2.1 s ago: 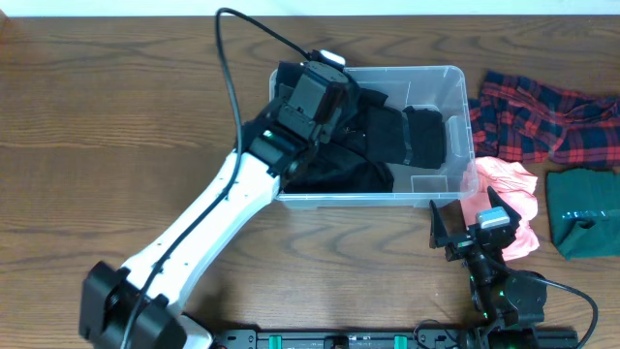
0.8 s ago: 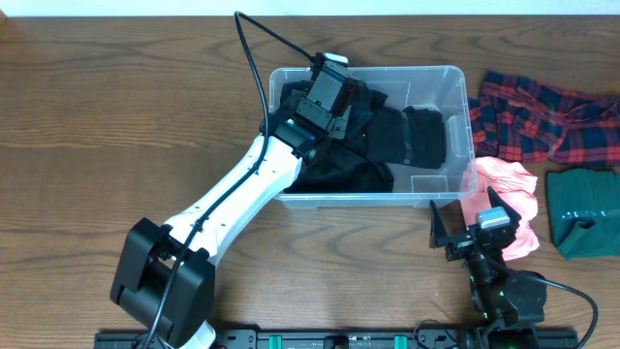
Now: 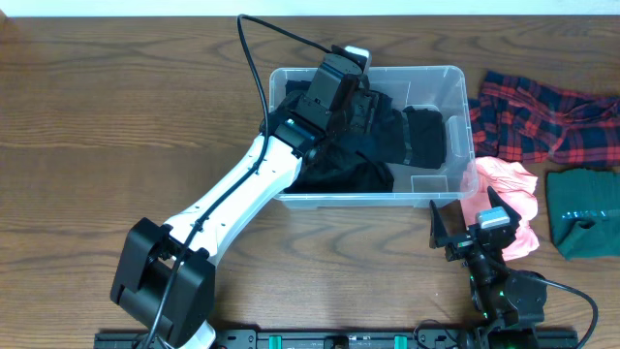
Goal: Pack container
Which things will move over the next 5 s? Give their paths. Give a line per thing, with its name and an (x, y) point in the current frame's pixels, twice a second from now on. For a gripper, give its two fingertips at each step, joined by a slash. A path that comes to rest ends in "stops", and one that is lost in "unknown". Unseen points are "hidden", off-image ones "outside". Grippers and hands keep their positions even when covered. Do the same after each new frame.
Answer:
robot's left gripper: (343, 92)/(373, 100) (330, 82)/(331, 82) (318, 114)/(319, 114) (319, 97)/(319, 97) (300, 102)/(301, 102) (299, 102)/(300, 102) (323, 88)/(324, 88) (316, 134)/(317, 135) (351, 94)/(352, 94) (356, 121)/(357, 122) (338, 86)/(339, 86)

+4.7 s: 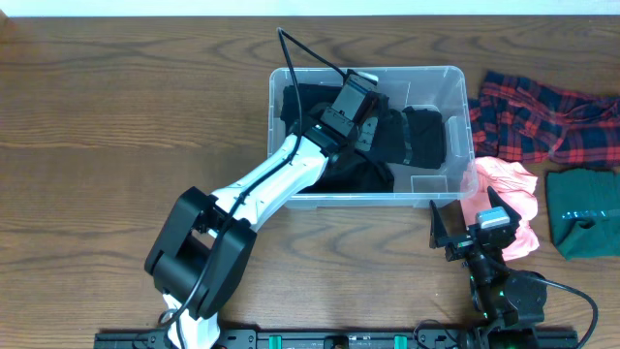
robot's left gripper: (358, 118)/(359, 118) (242, 58)/(261, 57) (73, 109)/(122, 85) (50, 119)/(97, 92) stops
robot's right gripper: (432, 202)/(486, 189) (432, 201)/(486, 189) (432, 201)/(486, 189) (432, 201)/(486, 189) (432, 201)/(486, 189) (433, 200)/(487, 187) (464, 194)/(534, 179) (517, 172)/(596, 174) (486, 166)/(551, 164) (462, 171)/(519, 174) (512, 176)/(564, 199)

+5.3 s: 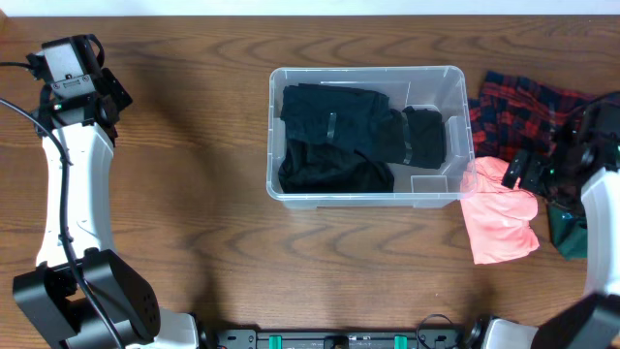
pink garment: (499, 209) (499, 209) (499, 209) (498, 215) (497, 221) (536, 136) (457, 112) (399, 133) (398, 155) (397, 170) (397, 173)
robot's right gripper: (507, 176)/(557, 197) (492, 190)/(538, 208) (495, 198)/(538, 218) (498, 200)/(513, 208) (506, 214)/(510, 216) (539, 120)/(544, 123) (437, 87)/(442, 88) (397, 128)/(402, 126) (395, 167)/(397, 162) (391, 175)/(392, 171) (393, 186)/(397, 175)

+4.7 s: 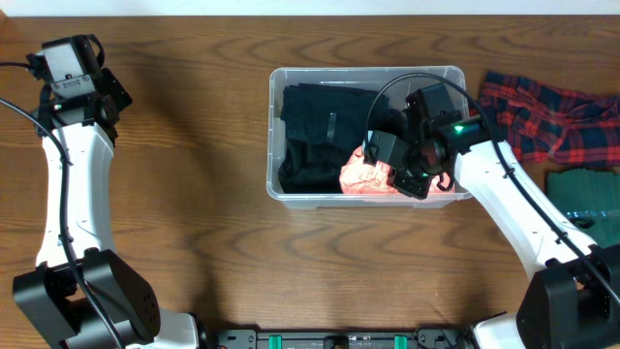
robot's right gripper: (391, 181)/(393, 176) (394, 187)/(405, 165) (383, 167)/(404, 136) (382, 159)/(404, 139) (383, 147)/(408, 132) (405, 147)/(407, 147) (394, 160)/(394, 160) (372, 179)/(373, 179) (371, 175)/(372, 175) (389, 160)/(399, 158) (403, 180)/(412, 178)

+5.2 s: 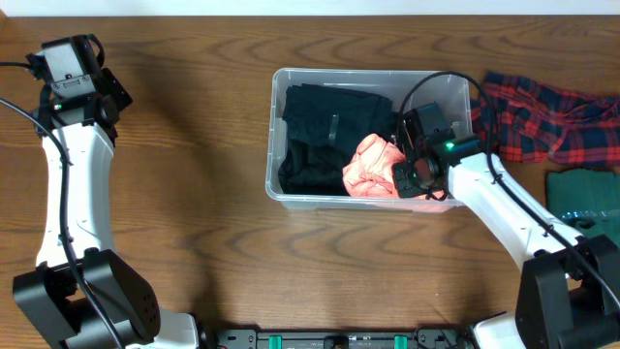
robot's right gripper: (404, 183)/(415, 181) (407, 174)/(423, 171) (464, 148)/(485, 149) (567, 161)/(590, 179) (610, 216)/outside (602, 218)/(608, 260) (593, 219)/(600, 263) (591, 219)/(599, 264) (594, 221)/(598, 261) (594, 224)/(596, 253) (595, 230)/(596, 241)

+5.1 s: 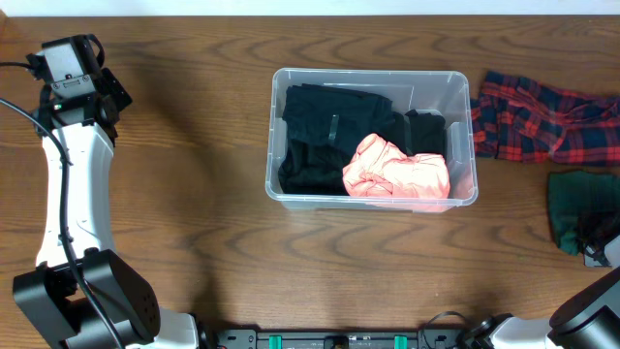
green folded garment: (585, 211) (577, 205) (555, 159) (495, 121) (462, 114) (439, 114) (432, 109) (438, 102) (431, 99) (421, 104) (415, 112)
robot's right gripper: (596, 233)/(596, 238) (588, 221)/(588, 225) (583, 162)/(585, 165) (510, 119)/(513, 120) (451, 126)/(454, 127) (430, 125)/(434, 125) (454, 108)/(457, 109) (453, 100)/(456, 102) (452, 100)/(454, 103) (433, 113)/(435, 116) (425, 128)/(428, 130)

